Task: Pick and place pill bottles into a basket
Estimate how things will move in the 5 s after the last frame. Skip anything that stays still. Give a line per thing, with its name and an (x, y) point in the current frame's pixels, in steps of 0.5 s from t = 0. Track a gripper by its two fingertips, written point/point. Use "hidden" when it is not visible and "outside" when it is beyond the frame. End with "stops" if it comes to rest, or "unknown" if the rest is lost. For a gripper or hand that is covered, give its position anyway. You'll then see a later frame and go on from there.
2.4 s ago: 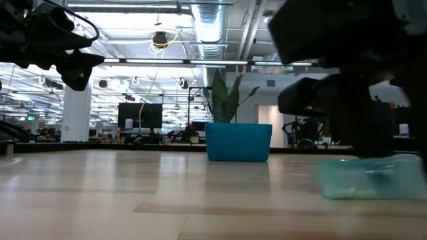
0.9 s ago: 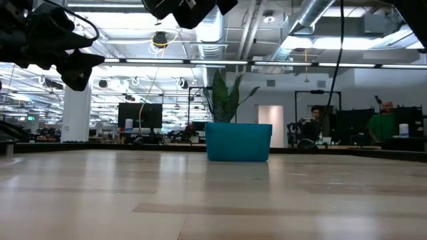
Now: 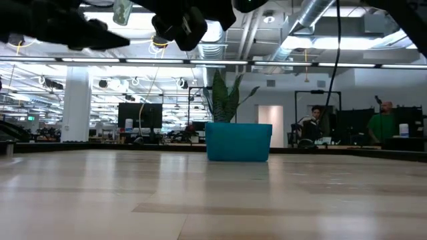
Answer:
translucent green pill bottle: (123, 6) (128, 13) (135, 21) (135, 23) (135, 27) (139, 36) (143, 45) (161, 51) (202, 51) (221, 36) (221, 36)
robot's left gripper: (130, 43)/(123, 41) (137, 50)/(129, 53) (139, 27)/(132, 30) (138, 24)/(134, 25) (137, 30)/(135, 31) (138, 37)/(136, 38) (139, 54)/(138, 53) (159, 52)/(159, 49) (199, 56)/(200, 51) (220, 39)/(221, 35) (218, 43)/(219, 38)
robot's right gripper: outside outside/(132, 0) (133, 1)/(138, 12) (134, 3)/(139, 14) (133, 2)/(137, 15) outside/(136, 15) (169, 1)/(180, 32) (253, 32)/(262, 38) (269, 59)/(284, 65) (251, 48)/(268, 53) (237, 18)/(253, 30)

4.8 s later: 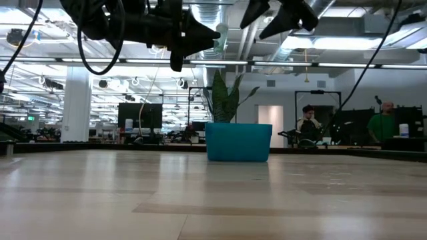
translucent green pill bottle: (221, 38) (221, 34) (222, 31) (222, 29) (227, 38) (235, 53) (244, 67) (247, 87) (243, 109) (237, 117) (236, 120)
robot's left gripper: (219, 42)/(220, 38) (219, 40)/(220, 35) (220, 32)/(221, 27) (220, 32)/(221, 27) (220, 32)/(221, 27) (219, 43)/(220, 35) (210, 72)/(212, 59) (201, 91)/(204, 79) (198, 95)/(203, 84) stops
robot's right gripper: (242, 28)/(259, 38) (231, 16)/(247, 29) (225, 14)/(239, 27) (214, 16)/(228, 31) (216, 19)/(221, 24) (219, 25)/(223, 30) (235, 53)/(239, 57) (249, 85)/(254, 88) (239, 105)/(244, 107) (231, 112)/(236, 114) (233, 115)/(239, 117)

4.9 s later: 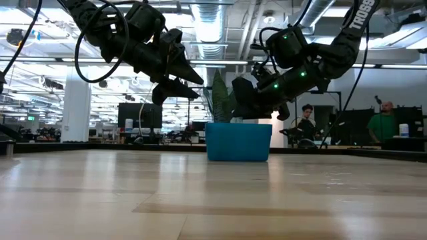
robot's left gripper: (198, 95)/(203, 84) (198, 95)/(203, 84) (204, 72)/(206, 57) (156, 11)/outside (122, 19)/(116, 4) (108, 26)/(99, 10) (110, 25)/(101, 10) (113, 45)/(106, 31) (112, 59)/(105, 47) stops
robot's right gripper: (233, 115)/(239, 117) (231, 113)/(240, 116) (249, 46)/(255, 54) outside outside outside outside outside outside outside (349, 4)/(342, 14)

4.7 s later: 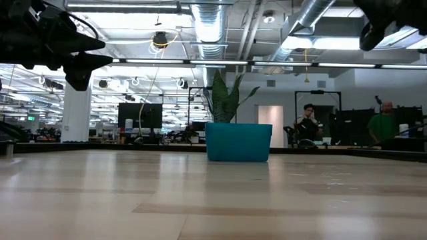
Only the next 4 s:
robot's right gripper: outside (344, 15)/(338, 24) (335, 61)/(332, 68) (331, 65)/(329, 72) stops

